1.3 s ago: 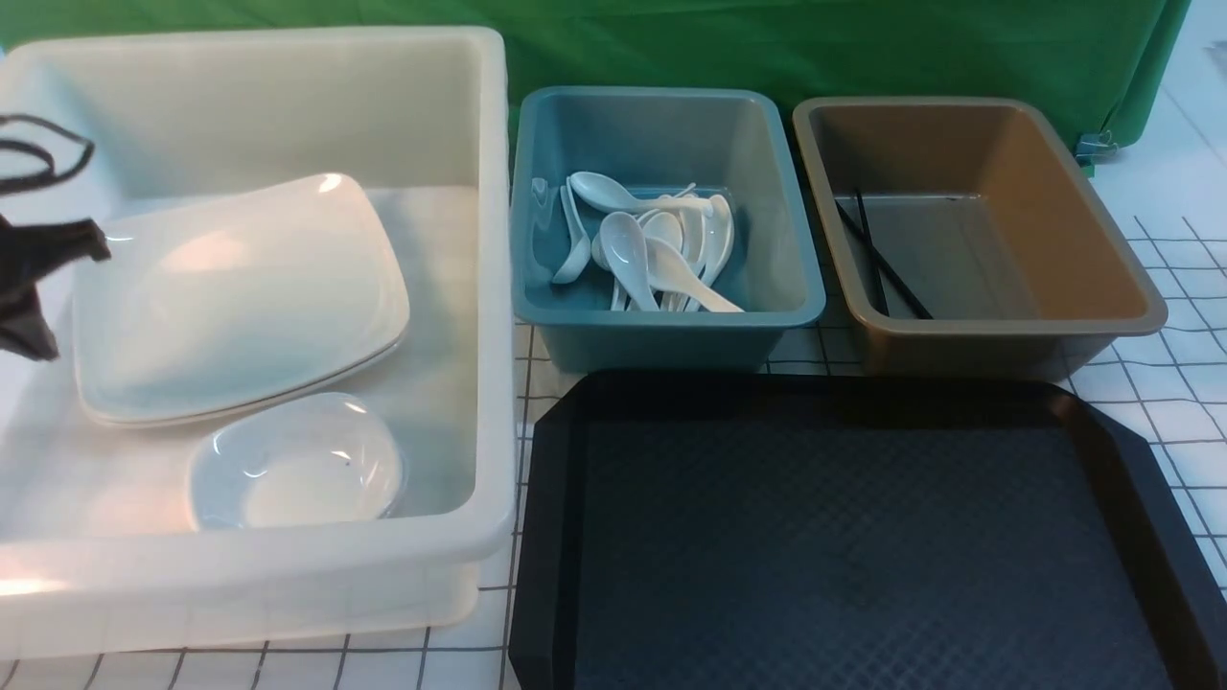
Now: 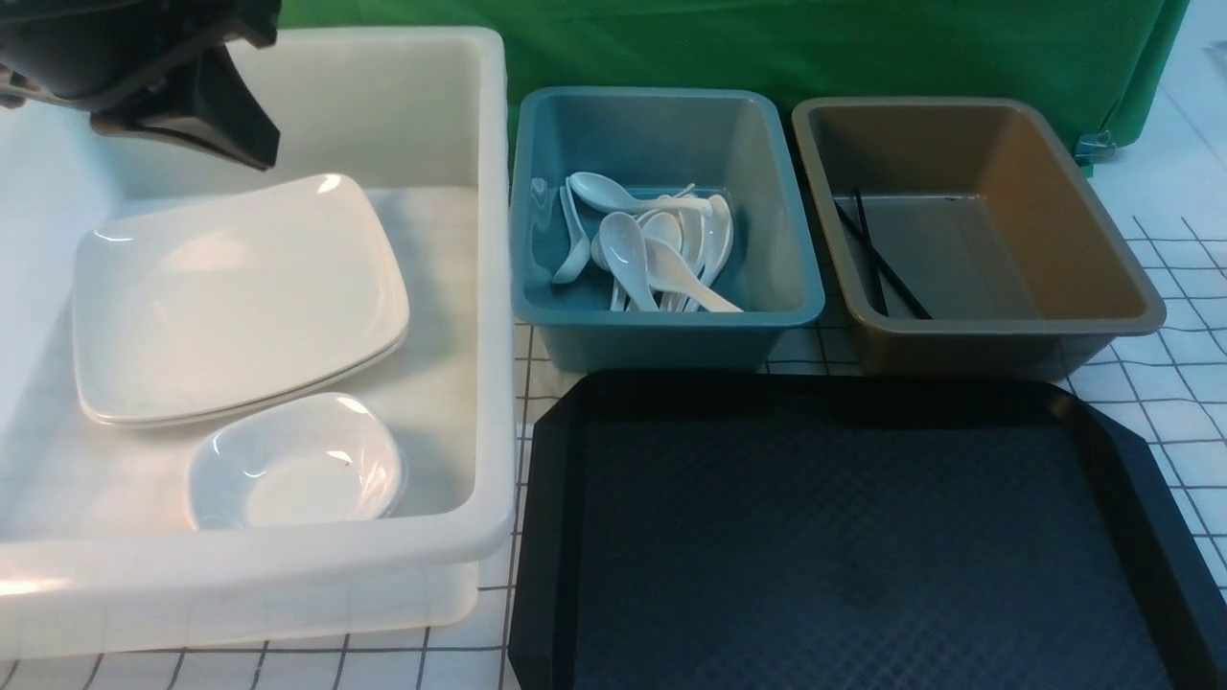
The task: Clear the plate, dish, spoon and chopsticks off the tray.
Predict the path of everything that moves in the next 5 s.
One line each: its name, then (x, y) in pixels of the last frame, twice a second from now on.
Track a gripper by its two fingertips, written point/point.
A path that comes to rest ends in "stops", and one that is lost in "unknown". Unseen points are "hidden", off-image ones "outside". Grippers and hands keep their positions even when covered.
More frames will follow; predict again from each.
robot's left gripper: (266, 146)/(267, 146) (269, 142)/(270, 142) (269, 141)/(271, 141) (207, 156)/(208, 156) (94, 397)/(96, 397) outside outside (32, 612)/(34, 612) stops

